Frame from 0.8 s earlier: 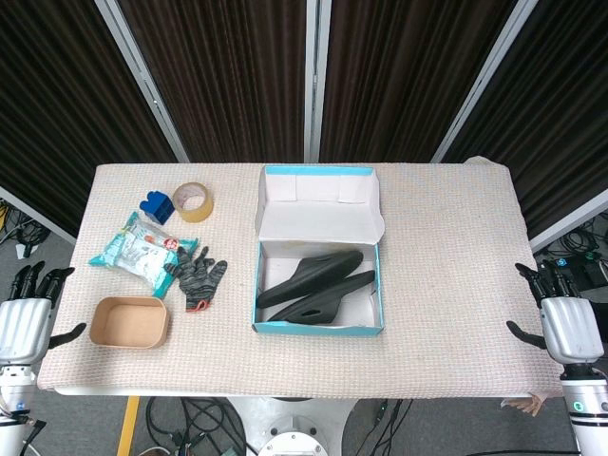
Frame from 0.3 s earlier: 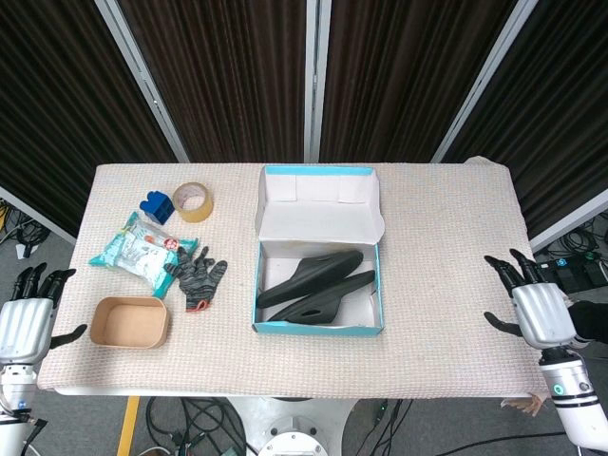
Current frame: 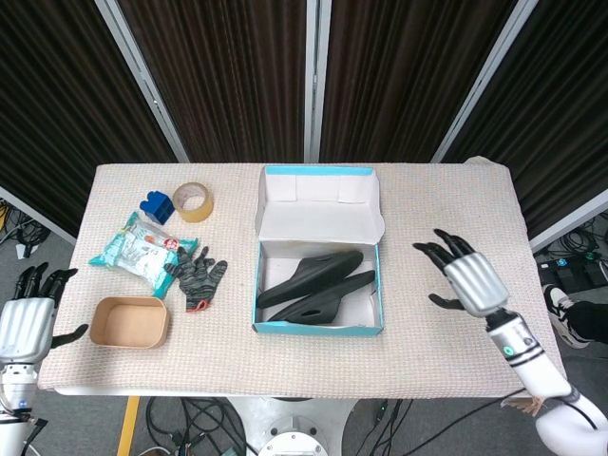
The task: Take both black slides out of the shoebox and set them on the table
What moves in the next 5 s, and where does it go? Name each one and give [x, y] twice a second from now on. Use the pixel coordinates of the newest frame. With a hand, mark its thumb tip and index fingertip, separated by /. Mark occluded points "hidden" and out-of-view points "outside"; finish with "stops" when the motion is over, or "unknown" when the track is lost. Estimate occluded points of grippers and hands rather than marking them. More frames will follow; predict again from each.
black slide sandal: [321, 301] [321, 301] [317, 301] [314, 302] [345, 272] [410, 243] [436, 245] [435, 256] [429, 264] stops
left robot hand: [87, 326]/[77, 271] [84, 325]/[73, 269] [84, 324]/[73, 268] [84, 323]/[72, 268] [86, 319]/[76, 263] [94, 311]/[86, 255] [105, 302]/[103, 245] [133, 293]/[139, 237] [202, 285]/[217, 237] [255, 298]/[279, 254] [270, 310]/[297, 259]
right robot hand: [429, 295]/[413, 245] [349, 307]/[316, 269] [329, 308]/[303, 277] [313, 308]/[293, 282] [338, 284]/[319, 254] [401, 255]/[384, 221] [431, 248]/[417, 209] [440, 251]/[424, 201] [456, 241]/[442, 179] [466, 229]/[462, 165] [472, 231]/[469, 166]

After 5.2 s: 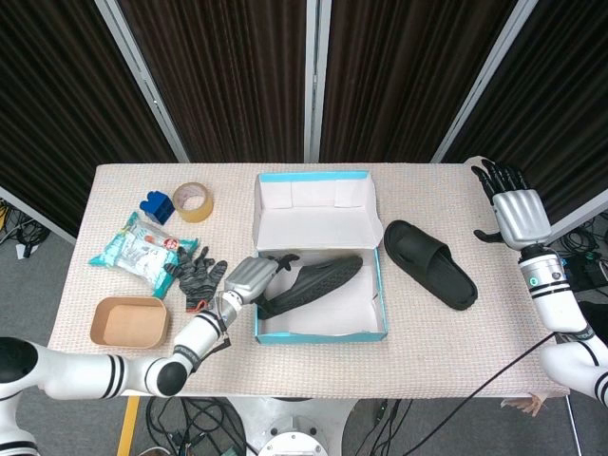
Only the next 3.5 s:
black slide sandal: [313, 284] [313, 284] [315, 282] [316, 276] [291, 244] [197, 235] [194, 253] [206, 251]
left robot hand: [274, 312]/[298, 257] [287, 312]/[305, 259] [290, 308]/[307, 265] [279, 302]/[295, 272] [243, 281]/[263, 245] [162, 275]/[177, 240] [159, 283]/[170, 247] [158, 279]/[152, 221]
right robot hand: [474, 232]/[472, 167] [484, 234]/[484, 169] [488, 236]/[489, 171] [486, 235]/[488, 170] [484, 234]/[486, 169] [487, 236]/[489, 171] [488, 243]/[491, 179] [490, 270]/[496, 210]

